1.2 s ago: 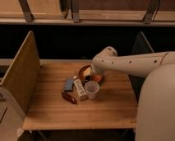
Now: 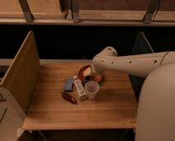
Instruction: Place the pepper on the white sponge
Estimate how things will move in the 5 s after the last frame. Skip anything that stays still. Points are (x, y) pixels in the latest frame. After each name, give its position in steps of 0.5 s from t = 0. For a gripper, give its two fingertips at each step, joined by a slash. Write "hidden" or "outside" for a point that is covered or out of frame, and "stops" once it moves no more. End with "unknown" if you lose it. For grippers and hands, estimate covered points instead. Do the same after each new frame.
robot's right gripper: (85, 76)/(102, 74) (85, 76)/(102, 74) (84, 76)/(101, 73) (67, 78)/(82, 70) (62, 84)/(77, 75) (60, 85)/(74, 75) (59, 94)/(72, 82) (60, 98)/(73, 86) (57, 100)/(68, 88) (57, 107)/(68, 96) (61, 108)/(72, 98)

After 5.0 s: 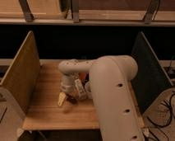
dark red pepper: (69, 98) (68, 101) (66, 102) (65, 100) (62, 93) (63, 88) (64, 83) (66, 84) (68, 85) (71, 83) (71, 83)
robot's right gripper: (61, 108)/(72, 98) (61, 107)/(71, 99) (65, 104)/(68, 102) (66, 102)/(67, 101) (64, 94)/(64, 93) (66, 85)/(66, 84) (66, 82)/(67, 82) (67, 88)/(67, 87) (70, 86)/(70, 85) (71, 84)/(73, 83) (68, 87)/(76, 80)

